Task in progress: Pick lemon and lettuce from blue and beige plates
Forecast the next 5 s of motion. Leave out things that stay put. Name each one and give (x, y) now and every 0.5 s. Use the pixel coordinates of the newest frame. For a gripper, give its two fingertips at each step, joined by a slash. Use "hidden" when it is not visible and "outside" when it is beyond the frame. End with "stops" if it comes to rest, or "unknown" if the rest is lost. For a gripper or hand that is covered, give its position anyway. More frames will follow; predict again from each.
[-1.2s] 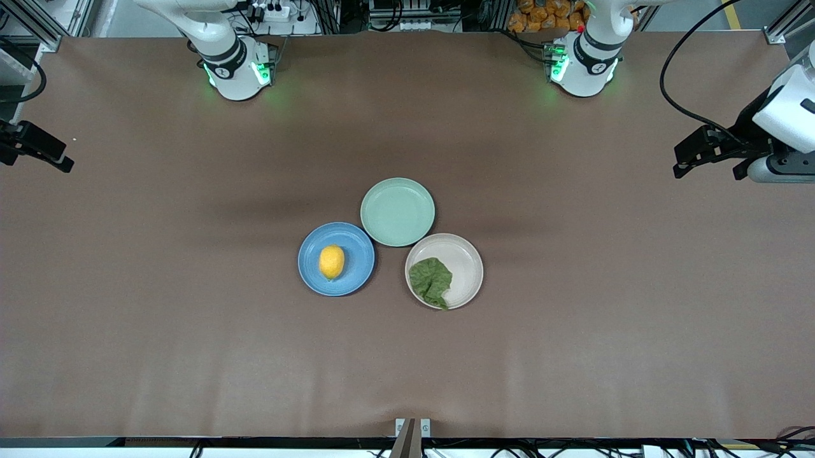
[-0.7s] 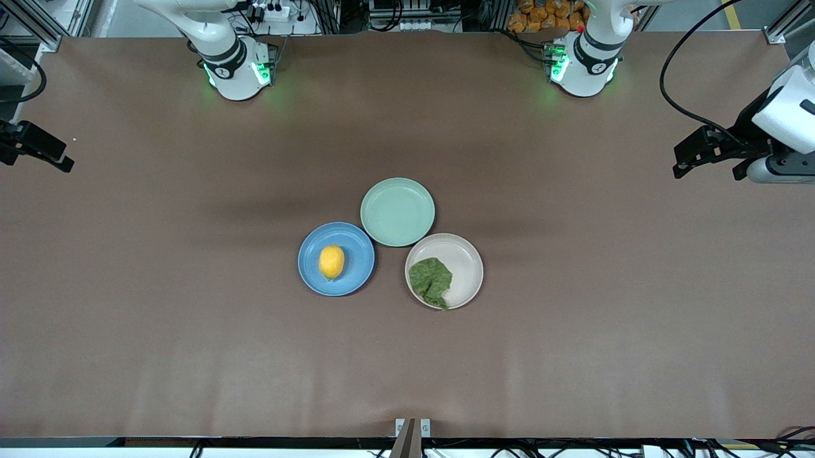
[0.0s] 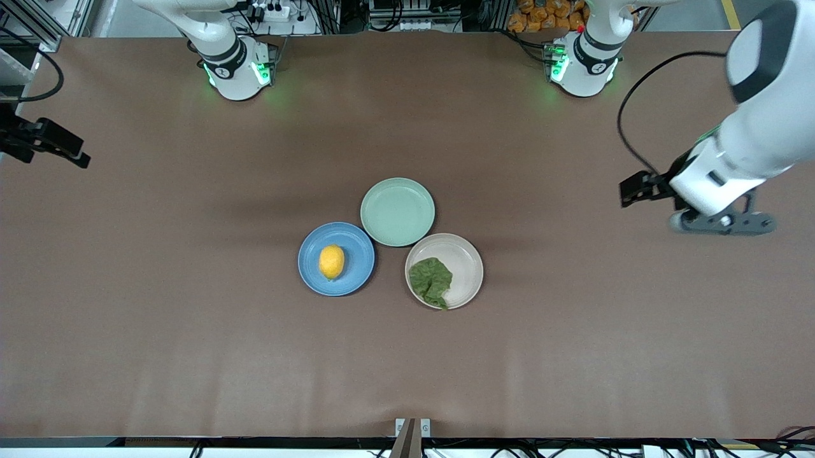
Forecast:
yellow lemon: (331, 262) (331, 262) (331, 262) (331, 262) (331, 262) (331, 262) (331, 262) (331, 262) (331, 262) (306, 259) (234, 257)
green lettuce leaf: (430, 281) (430, 281) (430, 281) (430, 281) (430, 281) (430, 281) (430, 281) (430, 281) (433, 281) (454, 267) (502, 272)
robot's left gripper: (626, 203)/(674, 205) (548, 245)/(591, 244) (483, 276)/(521, 270) (440, 288)/(475, 282) (421, 290)/(454, 285) (418, 293)/(450, 288) (420, 295)/(446, 290) (431, 295)/(433, 294) (433, 294)/(434, 294) (448, 276)/(449, 276) (495, 285)/(495, 285)
robot's right gripper: (34, 159)/(86, 164) (120, 169)/(167, 170) (199, 197)/(242, 200) (261, 222)/(300, 228) (297, 247)/(332, 254) (314, 258)/(348, 265) (310, 262)/(343, 268) (315, 264)/(347, 269) (322, 266)/(343, 268) (297, 259)/(320, 262) (220, 260)/(245, 261)

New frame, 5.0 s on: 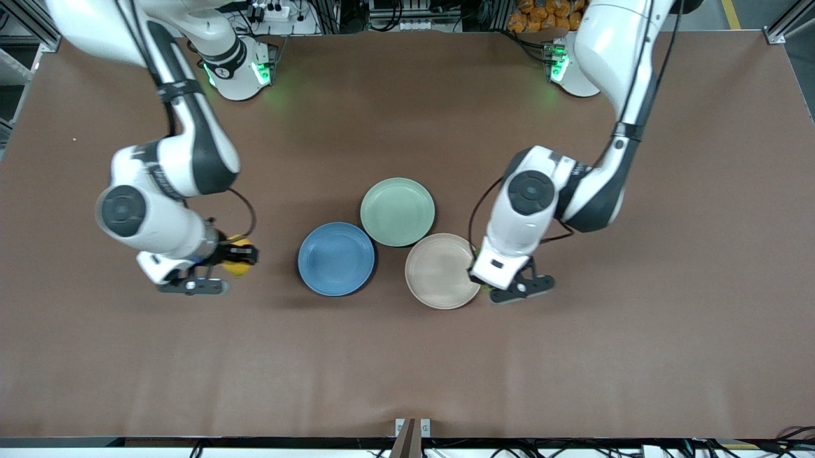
yellow lemon: (237, 257) (192, 255) (172, 258) (183, 259) stops
green lettuce leaf: (498, 272) (552, 273) (601, 278) (595, 289) stops
robot's left gripper: (491, 284)/(491, 284) (558, 291)/(559, 291) (608, 294)/(610, 293) (598, 287)/(616, 284) (607, 255)/(644, 245) (624, 209)/(661, 198) (643, 206)/(682, 194) (666, 191)/(715, 184) (666, 150)/(721, 149) (676, 134)/(733, 135) (675, 134)/(733, 136)
robot's right gripper: (226, 260)/(251, 261) (178, 258)/(203, 257) (159, 264)/(183, 260) (173, 265)/(196, 262) (175, 265)/(198, 264) (155, 265)/(189, 266) (130, 253)/(166, 260) (104, 221)/(143, 228) (63, 196)/(107, 203) (31, 182)/(80, 189) (16, 154)/(68, 161)

